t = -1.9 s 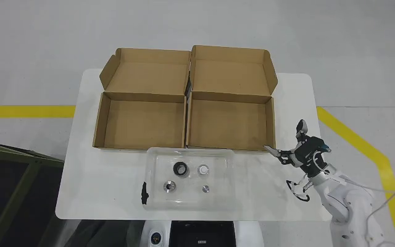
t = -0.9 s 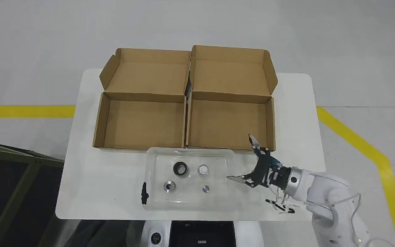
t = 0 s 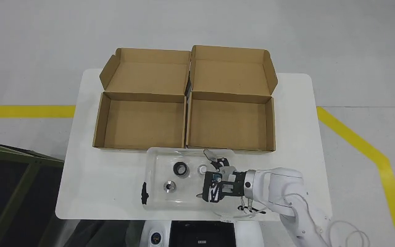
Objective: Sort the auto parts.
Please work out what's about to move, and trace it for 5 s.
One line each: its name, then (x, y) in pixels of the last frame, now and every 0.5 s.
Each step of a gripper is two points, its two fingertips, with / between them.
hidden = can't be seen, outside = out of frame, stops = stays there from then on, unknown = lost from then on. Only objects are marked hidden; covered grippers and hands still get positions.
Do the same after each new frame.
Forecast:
small white dropper bottle: (203, 170) (203, 170) (203, 170) (203, 170) (203, 170) (203, 170) (204, 164) (211, 151) (215, 141) (207, 125) (201, 113)
robot's right gripper: (198, 199)/(204, 153) (197, 200)/(201, 156) (198, 200)/(203, 157) (197, 189)/(201, 158) (197, 176)/(199, 163) (196, 177)/(198, 163) (194, 175)/(196, 158) (204, 161)/(207, 142) (209, 150)/(214, 131) (201, 132)/(206, 116) (192, 117)/(198, 104)

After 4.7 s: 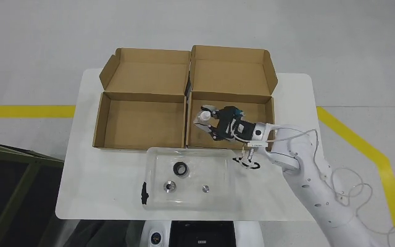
small white dropper bottle: (202, 118) (200, 110) (201, 108) (204, 110) stops
robot's right gripper: (195, 124)/(201, 110) (192, 113)/(198, 101) (195, 111)/(201, 101) (194, 120)/(207, 98) (192, 130)/(209, 91) (194, 160)/(206, 115) (197, 187)/(204, 139) (201, 200)/(204, 154) (203, 201)/(205, 159) (205, 198)/(205, 166) (205, 199)/(205, 171)

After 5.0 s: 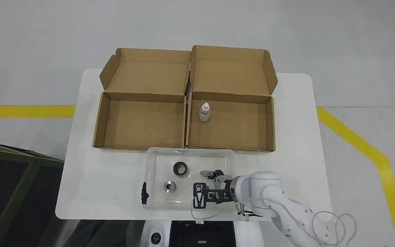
small metal fitting: (206, 189) (205, 188) (201, 185) (197, 178) (201, 169) (210, 157) (220, 143) (220, 127) hidden hidden hidden
robot's right gripper: (205, 199)/(205, 171) (203, 194)/(203, 183) (199, 189)/(198, 185) (194, 181)/(194, 177) (196, 173)/(197, 168) (206, 161)/(207, 156) (215, 145)/(216, 140) (215, 129)/(216, 125) (214, 122)/(215, 118) (217, 121)/(218, 118) (217, 121)/(218, 118)

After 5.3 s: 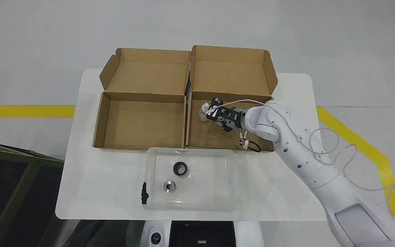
black cylindrical sleeve: (181, 169) (181, 169) (181, 169) (181, 169) (181, 169) (181, 169) (181, 169) (179, 169) (177, 168) (173, 169) (168, 168)
robot's right gripper: (216, 124)/(220, 114) (215, 129)/(225, 105) (211, 140)/(223, 107) (188, 170)/(194, 132) (177, 188)/(178, 150) (177, 189)/(178, 154) (177, 185)/(178, 156) (177, 182)/(177, 155) (176, 179)/(176, 158) (171, 178)/(171, 160) (167, 180)/(167, 160)

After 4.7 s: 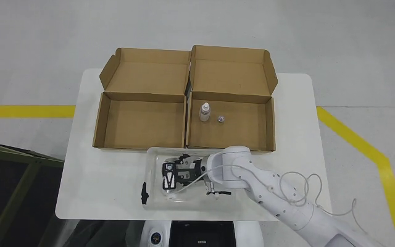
black cylindrical sleeve: (171, 169) (167, 168) (164, 153) (162, 134) (160, 115) (163, 111) (167, 110) (169, 112) stops
robot's right gripper: (169, 180)/(169, 161) (166, 179)/(165, 159) (162, 166)/(163, 144) (160, 144)/(162, 123) (157, 127)/(161, 108) (158, 119)/(163, 102) (163, 118)/(168, 102) (164, 120)/(169, 104) (158, 125)/(166, 97) (149, 144)/(154, 109) (154, 173)/(157, 133)

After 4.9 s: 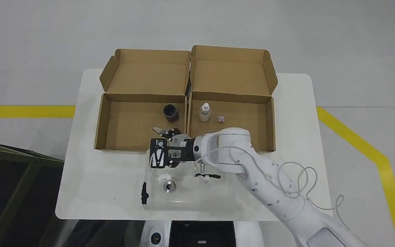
large silver metal bushing: (170, 186) hidden hidden hidden hidden hidden (168, 172) (175, 164) (182, 155) (187, 150) (189, 143)
robot's right gripper: (154, 167)/(157, 128) (156, 190)/(155, 151) (163, 194)/(162, 158) (167, 199)/(166, 164) (167, 198)/(165, 169) (163, 188)/(162, 177) (162, 180)/(162, 167) (165, 177)/(166, 163) (176, 162)/(177, 148) (181, 158)/(183, 144) (183, 152)/(186, 137)

